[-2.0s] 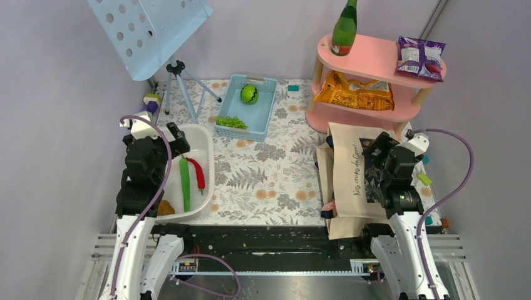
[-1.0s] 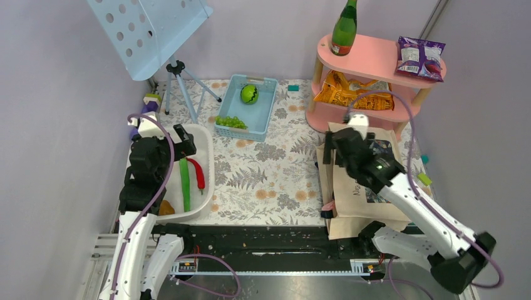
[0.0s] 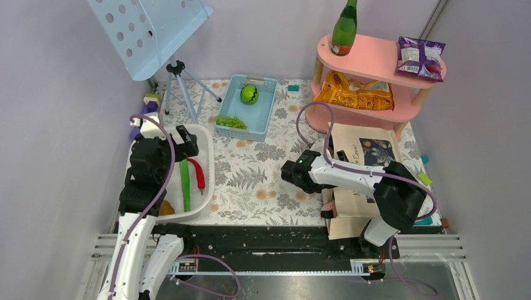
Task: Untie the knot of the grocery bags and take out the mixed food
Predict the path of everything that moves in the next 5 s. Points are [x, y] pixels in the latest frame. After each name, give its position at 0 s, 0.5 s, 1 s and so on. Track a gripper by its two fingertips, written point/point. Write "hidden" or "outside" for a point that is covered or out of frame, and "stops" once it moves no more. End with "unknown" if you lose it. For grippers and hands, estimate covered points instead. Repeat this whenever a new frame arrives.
beige canvas tote bag: [362, 181] [362, 180] [327, 178] [313, 177] [314, 177] [312, 177] [304, 175] [296, 173] [290, 172] [286, 170] [283, 169]
pink plastic grocery bag: [348, 181] [347, 179] [308, 175] [293, 175] [298, 175] [299, 174] [296, 171] [294, 168] [290, 167] [286, 166] [284, 165]
robot's left gripper: [169, 141]/[195, 135] [177, 138]/[203, 137] [223, 147]/[243, 151] [249, 169]/[265, 167] [262, 182]/[275, 180] [265, 188]/[275, 186] [280, 190]/[280, 190] [272, 169]/[272, 169] [255, 166]/[255, 166] [255, 157]/[257, 158] [249, 146]/[255, 150]
robot's right gripper: [338, 178]/[358, 173] [342, 172]/[342, 172] [299, 161]/[299, 161] [303, 165]/[303, 165] [316, 162]/[316, 162] [319, 161]/[319, 161] [320, 160]/[320, 160] [330, 159]/[330, 159] [321, 159]/[321, 159] [316, 136]/[343, 135] [282, 139]/[305, 135]

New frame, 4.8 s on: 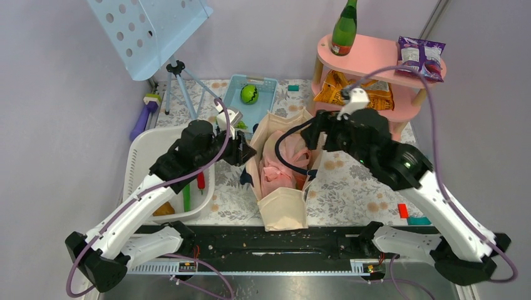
beige canvas tote bag: [283, 169] [282, 169] [282, 169] [285, 170] [285, 170] [283, 169] [281, 169] [281, 169] [281, 169] [294, 170] [314, 172]
pink plastic grocery bag: [284, 165] [283, 166] [282, 167] [288, 162] [285, 162] [284, 161] [283, 161] [283, 161] [281, 163] [299, 162] [327, 159]
robot's left gripper: [249, 147]/[256, 151] [252, 150]/[254, 151] [254, 151]/[255, 151] [247, 150]/[247, 150] [245, 149]/[246, 150] [243, 148]/[243, 148] [243, 148]/[243, 148] [243, 148]/[243, 148] [244, 148]/[244, 148] [253, 148]/[253, 148] [304, 149]/[305, 149]
robot's right gripper: [300, 132]/[324, 130] [268, 150]/[285, 146] [277, 150]/[277, 150] [309, 125]/[309, 125] [343, 121]/[343, 121] [344, 151]/[365, 157] [328, 127]/[354, 131] [269, 156]/[293, 156] [268, 179]/[275, 179] [302, 157]/[302, 157] [344, 148]/[344, 148]

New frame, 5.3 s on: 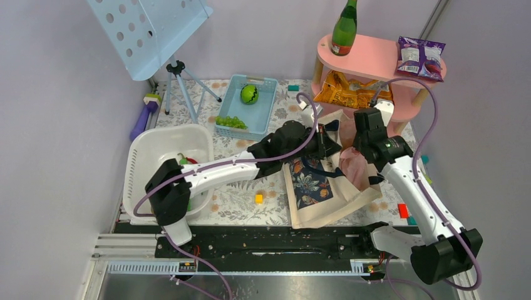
beige canvas tote bag: [330, 174] [318, 173] [311, 174] [307, 175] [307, 175] [307, 175] [307, 175] [309, 173] [312, 170] [343, 163] [371, 169]
pink plastic grocery bag: [353, 157] [355, 139] [317, 117] [272, 109] [247, 155] [238, 172] [234, 178] stops
green and red candy packet: hidden [312, 157] [307, 159] [303, 161] [302, 161] [302, 161] [302, 161] [303, 159] [307, 157] [343, 155] [375, 159]
small orange snack packet: hidden hidden hidden [302, 174] [302, 174] [302, 174] [302, 174] [302, 173] [305, 170] [338, 166] [370, 172]
robot's left gripper: [341, 147]/[341, 147] [316, 134]/[323, 135] [252, 116]/[272, 123] [203, 100]/[228, 118] [199, 108]/[226, 118] [188, 118]/[217, 120] [189, 119]/[218, 121] [195, 121]/[223, 123] [199, 122]/[226, 125] [205, 124]/[231, 127] [217, 131]/[241, 134]
robot's right gripper: [364, 141]/[364, 141] [368, 126]/[368, 126] [345, 88]/[345, 88] [264, 89]/[265, 89] [247, 142]/[247, 142] [223, 152]/[246, 149] [256, 140]/[284, 132] [332, 138]/[360, 136] [351, 148]/[351, 148] [392, 150]/[392, 150] [412, 148]/[420, 150]

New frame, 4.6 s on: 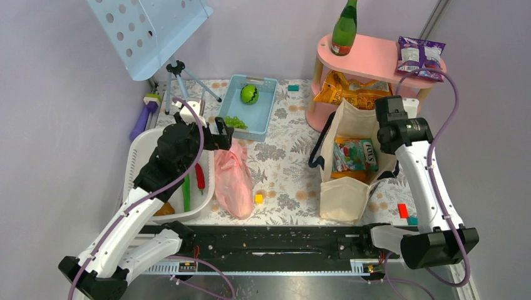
beige canvas tote bag: [353, 162] [377, 172] [379, 169] [380, 168] stops
pink plastic grocery bag: [234, 178] [234, 178] [235, 180] [249, 177] [272, 176] [277, 176] [277, 176] [277, 175] [277, 174] [281, 167] [281, 164]
green and red candy packet: [355, 155] [383, 161] stops
small orange snack packet: [349, 166] [378, 175] [375, 174] [374, 174] [374, 174] [374, 174] hidden hidden hidden hidden [374, 174]
robot's left gripper: [207, 124]/[233, 127] [219, 140]/[243, 143] [225, 155]/[244, 156] [249, 156]/[249, 156] [265, 148]/[278, 165] [247, 152]/[267, 170] [247, 177]/[268, 191] [251, 168]/[269, 178] [258, 172]/[264, 175] [258, 169]/[258, 169] [249, 159]/[249, 159]
robot's right gripper: [401, 151]/[401, 151] [405, 142]/[434, 151] [389, 140]/[419, 151] [364, 137]/[390, 145] [346, 138]/[369, 141] [308, 157]/[329, 148] [299, 170]/[318, 163] [295, 168]/[311, 162] [298, 165]/[302, 164] [307, 158]/[307, 158] [321, 153]/[321, 153]

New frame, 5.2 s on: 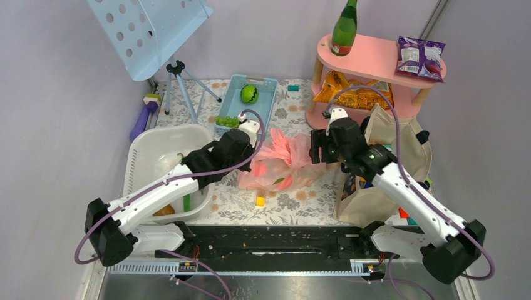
robot's left gripper: [251, 157]/[251, 157] [249, 156]/[249, 156] [249, 157]/[249, 157] [249, 157]/[249, 157] [237, 152]/[238, 152] [229, 147]/[244, 156] [260, 139]/[275, 163] [273, 150]/[276, 158] [267, 148]/[268, 148] [248, 134]/[248, 134] [246, 137]/[246, 137]
robot's right gripper: [310, 153]/[328, 149] [287, 167]/[309, 155] [282, 165]/[304, 155] [293, 154]/[293, 154] [306, 154]/[306, 154] [304, 158]/[304, 158] [299, 163]/[299, 163] [299, 164]/[299, 164] [308, 159]/[308, 159] [315, 155]/[315, 155] [312, 153]/[332, 148]

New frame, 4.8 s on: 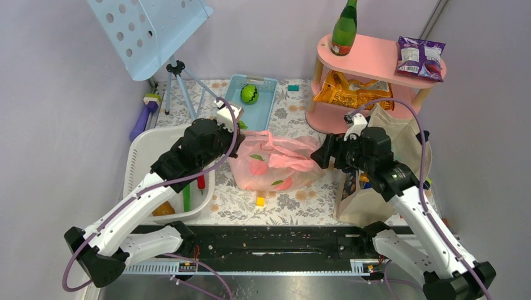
pink plastic grocery bag: [275, 162] [275, 162] [276, 162] [276, 163] [280, 159] [286, 153] [291, 151] [292, 156] stops
robot's left gripper: [244, 136]/[244, 136] [245, 138]/[245, 138] [242, 140]/[243, 140] [242, 141]/[243, 142] [241, 141]/[242, 141] [240, 128]/[240, 128] [222, 102]/[246, 107] [266, 115]/[280, 119] [282, 112]/[294, 116] [293, 116]/[303, 119] [296, 111]/[296, 111]
robot's right gripper: [311, 155]/[329, 152] [295, 169]/[311, 155] [265, 181]/[283, 166] [271, 169]/[289, 149] [275, 163]/[287, 145] [304, 125]/[304, 125] [312, 120]/[312, 120] [312, 133]/[312, 133] [321, 133]/[321, 133] [325, 133]/[325, 133] [330, 136]/[330, 136]

